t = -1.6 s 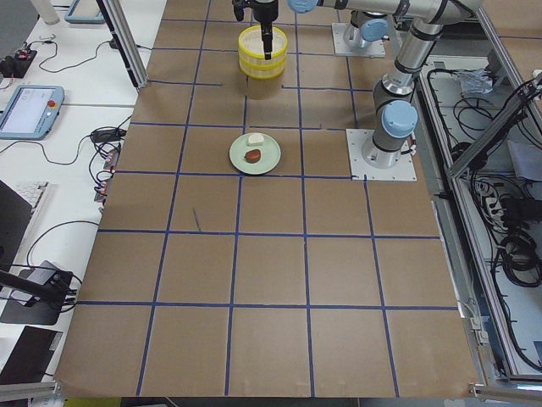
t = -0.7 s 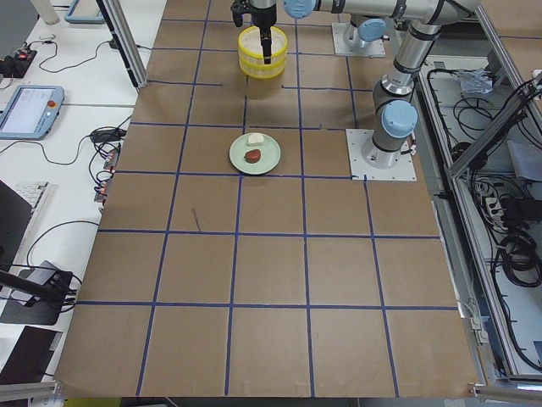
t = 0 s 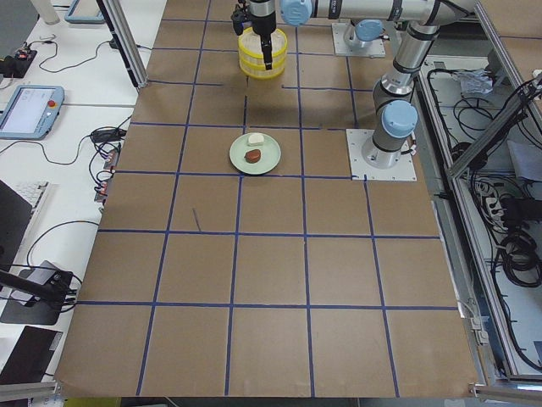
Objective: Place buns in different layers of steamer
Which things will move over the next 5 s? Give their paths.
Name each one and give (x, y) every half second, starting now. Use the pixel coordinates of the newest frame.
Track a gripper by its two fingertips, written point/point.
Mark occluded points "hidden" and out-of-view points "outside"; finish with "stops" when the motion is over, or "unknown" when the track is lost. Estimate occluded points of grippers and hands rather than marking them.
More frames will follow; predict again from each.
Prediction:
yellow upper steamer layer: (263, 46) (260, 44) (258, 42) (257, 36) (257, 20) (258, 8) (261, 6) stops
white bun: (256, 139) (256, 139) (256, 139) (256, 139) (256, 139) (256, 139) (256, 139) (256, 139) (254, 132) (250, 110) (251, 81)
robot's left gripper: (269, 70)/(267, 54) (269, 70)/(267, 54) (269, 70)/(267, 54) (265, 76)/(263, 59) (251, 119)/(248, 102) (252, 137)/(249, 119) (257, 142)/(254, 125) (259, 146)/(257, 131) (258, 142)/(257, 139) (253, 128)/(253, 127) (253, 76)/(253, 74)
robot's right gripper: (261, 34)/(262, 24) (263, 36)/(264, 30) (262, 32)/(262, 31) (258, 21)/(258, 20) (256, 3)/(256, 2) outside stops

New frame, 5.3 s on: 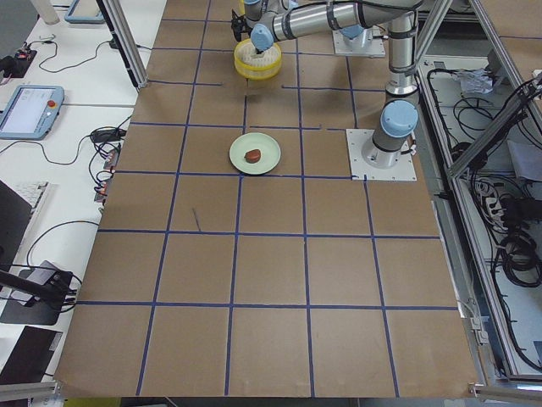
yellow upper steamer layer: (263, 4) (263, 4) (262, 4) hidden hidden hidden (256, 20) (253, 38) (254, 40) (256, 42) (258, 44)
robot's left gripper: (259, 55)/(259, 54) (264, 48)/(264, 47) (262, 53)/(260, 41) (261, 51)/(259, 37) (251, 50)/(248, 33) (243, 85)/(240, 68) (245, 122)/(243, 105) (247, 133)/(246, 115) stops
robot's right gripper: outside outside outside outside outside outside (258, 10)/(258, 9) (257, 27)/(258, 26) (258, 31)/(259, 30) stops

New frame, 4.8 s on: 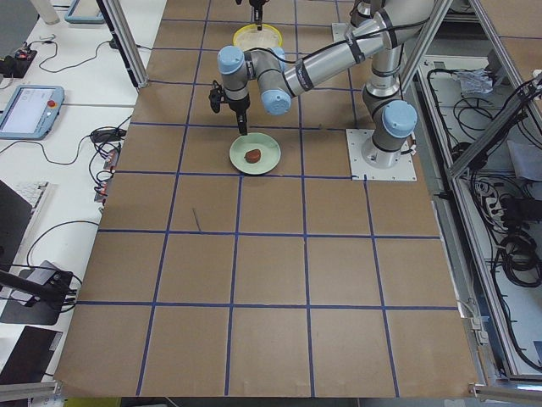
brown bun: (252, 156) (252, 156) (252, 156) (252, 156) (252, 156) (252, 156) (252, 155) (251, 146) (245, 94) (242, 53) (249, 49)
robot's left gripper: (245, 135)/(244, 117) (245, 134)/(244, 117) (245, 134)/(243, 117) (246, 137)/(245, 119) (254, 152)/(254, 134) (259, 160)/(259, 143) (254, 164)/(254, 149) (251, 156)/(251, 153) (236, 108)/(235, 106) (246, 48)/(246, 46) (255, 36)/(255, 34)
robot's right gripper: (261, 32)/(262, 31) (262, 31)/(262, 30) (260, 33)/(261, 26) (252, 21)/(254, 10) outside outside outside outside outside stops

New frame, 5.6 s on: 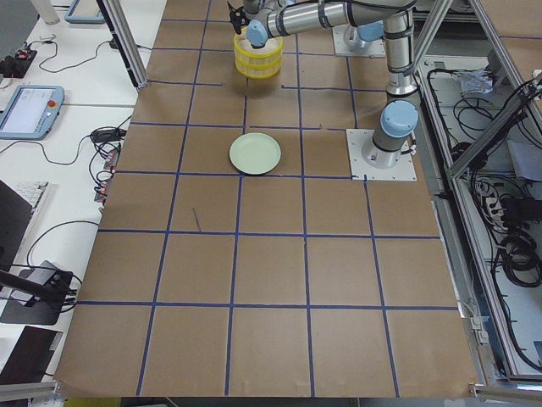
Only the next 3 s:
robot's left gripper: (260, 47)/(254, 31) (260, 47)/(253, 30) (252, 59)/(246, 42) (254, 75)/(251, 58) (267, 70)/(265, 53) (271, 71)/(269, 54) (263, 69)/(262, 52)

